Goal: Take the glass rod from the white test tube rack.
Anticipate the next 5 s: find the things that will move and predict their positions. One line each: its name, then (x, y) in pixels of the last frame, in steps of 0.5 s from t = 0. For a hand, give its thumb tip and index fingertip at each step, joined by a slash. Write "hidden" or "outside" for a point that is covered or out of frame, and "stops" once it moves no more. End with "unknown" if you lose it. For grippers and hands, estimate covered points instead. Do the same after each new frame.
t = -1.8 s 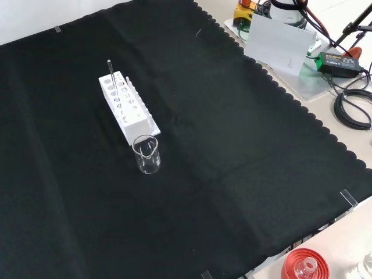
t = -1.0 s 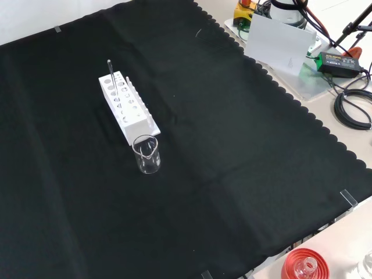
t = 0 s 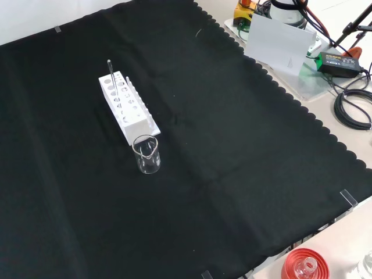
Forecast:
white five-fingered robot hand: outside outside outside outside outside outside (115, 21)/(65, 14) (111, 29)/(63, 24) (112, 39)/(66, 36) (116, 47)/(73, 46) (121, 52)/(80, 53)

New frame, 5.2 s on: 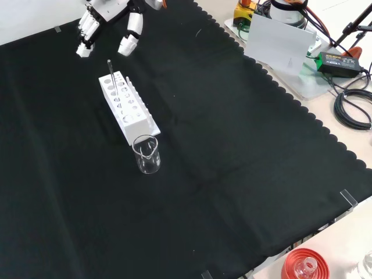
clear glass rod: (116, 88) (116, 88) (116, 88) (116, 88) (116, 88) (116, 88) (117, 87) (117, 83) (118, 77) (119, 69) (120, 57)
white five-fingered robot hand: (123, 53)/(83, 55) (124, 57)/(86, 60) (124, 61)/(88, 65) (125, 68)/(93, 73) (124, 69)/(97, 74) (122, 70)/(101, 75) (120, 71)/(107, 75) (120, 69)/(111, 71) (121, 66)/(114, 65) (121, 59)/(115, 56) (123, 46)/(116, 43)

